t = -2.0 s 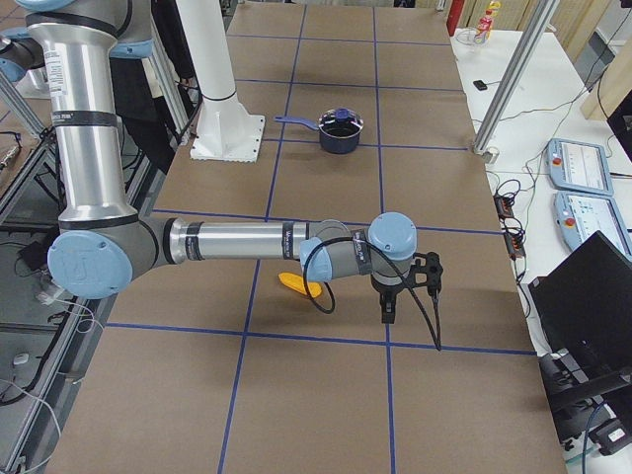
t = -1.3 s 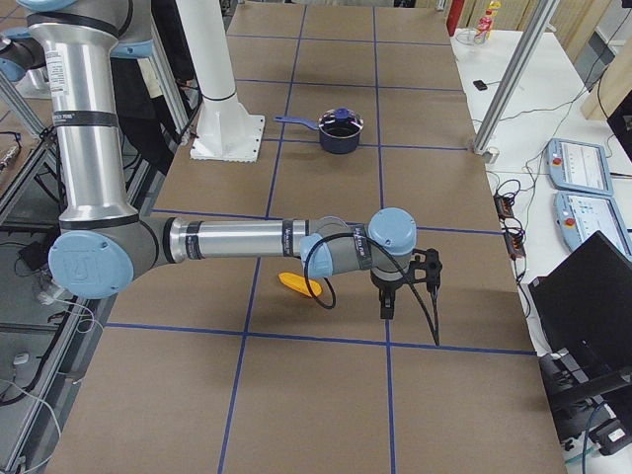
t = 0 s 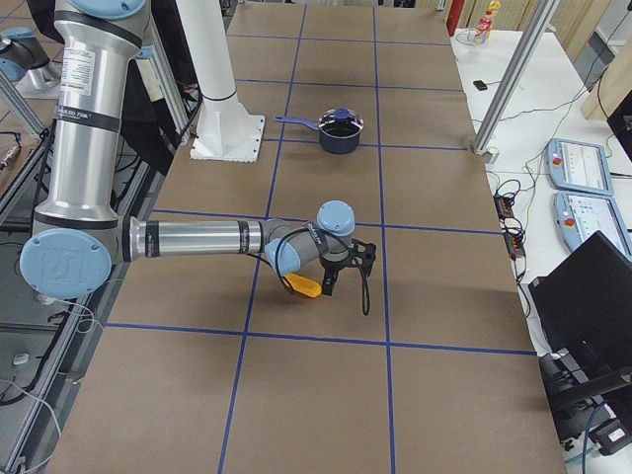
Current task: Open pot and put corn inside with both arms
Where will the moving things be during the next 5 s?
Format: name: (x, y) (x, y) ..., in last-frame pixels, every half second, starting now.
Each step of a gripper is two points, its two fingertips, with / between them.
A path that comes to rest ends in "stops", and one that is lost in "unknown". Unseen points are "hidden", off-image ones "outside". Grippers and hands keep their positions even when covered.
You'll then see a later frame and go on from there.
yellow corn cob: (300, 284) (300, 284) (300, 284) (300, 284) (300, 284) (303, 282) (314, 269) (327, 257) (335, 252) (340, 249) (343, 244)
robot's left gripper: (377, 3)/(376, 8) (372, 25)/(373, 30) (364, 46)/(366, 52) (362, 58)/(364, 66) (363, 69)/(365, 78) (361, 82)/(364, 92) (351, 96)/(353, 108) (343, 105)/(344, 118) (341, 109)/(342, 122) (339, 113)/(339, 125) (338, 116)/(338, 125)
robot's right gripper: (336, 263)/(329, 290) (320, 263)/(312, 289) (314, 268)/(306, 294) (307, 276)/(301, 300) (305, 283)/(301, 297) (306, 276)/(303, 288) (314, 264)/(310, 276) (334, 251)/(329, 264) (343, 245)/(338, 257) stops

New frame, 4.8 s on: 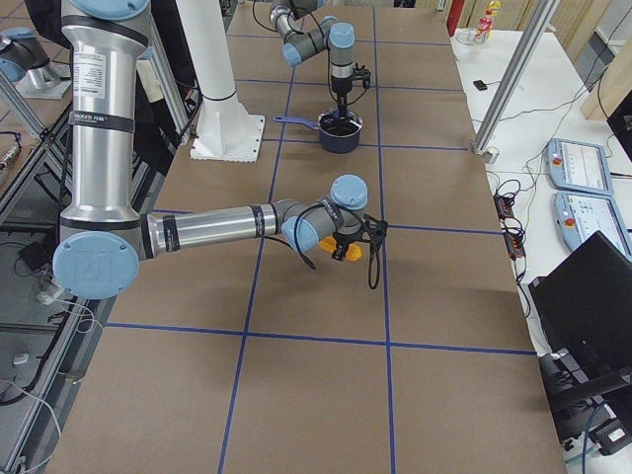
yellow corn cob: (341, 249) (347, 238) (354, 211) (361, 159) (357, 136) (350, 120) (344, 108) (344, 116) (343, 123) (342, 127) (340, 132)
glass lid with blue knob: (341, 120) (343, 115) (347, 102) (354, 79) (355, 68) (355, 59) (354, 53) (352, 54) (350, 56) (349, 59) (348, 62)
robot's left gripper: (338, 115)/(338, 125) (338, 114)/(338, 123) (344, 99)/(344, 108) (354, 74)/(352, 82) (361, 57)/(358, 65) (360, 49)/(356, 57) (354, 48)/(349, 54) (352, 49)/(348, 55) stops
robot's right gripper: (346, 244)/(341, 256) (347, 243)/(342, 255) (365, 207)/(360, 218) (371, 157)/(365, 167) (358, 129)/(352, 137) (350, 113)/(344, 121) (348, 107)/(343, 114) (345, 115)/(341, 122) (348, 122)/(344, 129) (351, 118)/(344, 131) (358, 109)/(350, 125)

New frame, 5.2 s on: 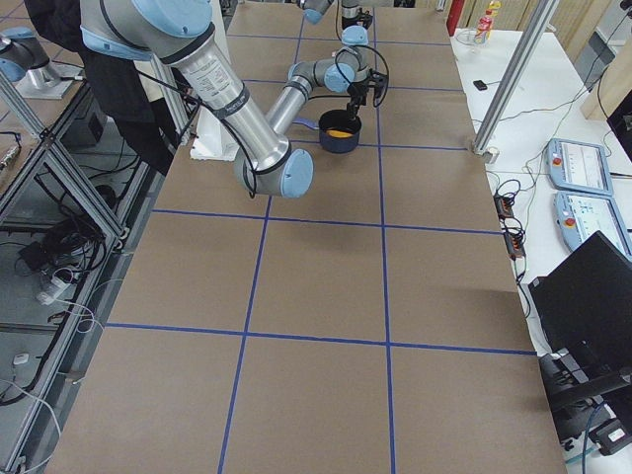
robot's left gripper: (349, 52)/(344, 58) (348, 54)/(343, 60) (348, 55)/(343, 62) (350, 52)/(343, 60) (356, 31)/(351, 37) (361, 8)/(355, 14) outside/(356, 5) outside/(357, 3) stops
robot's right gripper: (361, 106)/(353, 123) (366, 105)/(358, 121) (367, 105)/(359, 122) (371, 113)/(362, 131) (389, 137)/(382, 158) (400, 181)/(395, 206) (392, 230)/(392, 259) (380, 260)/(378, 292) (376, 263)/(372, 296) (373, 267)/(369, 300) (368, 271)/(364, 304)

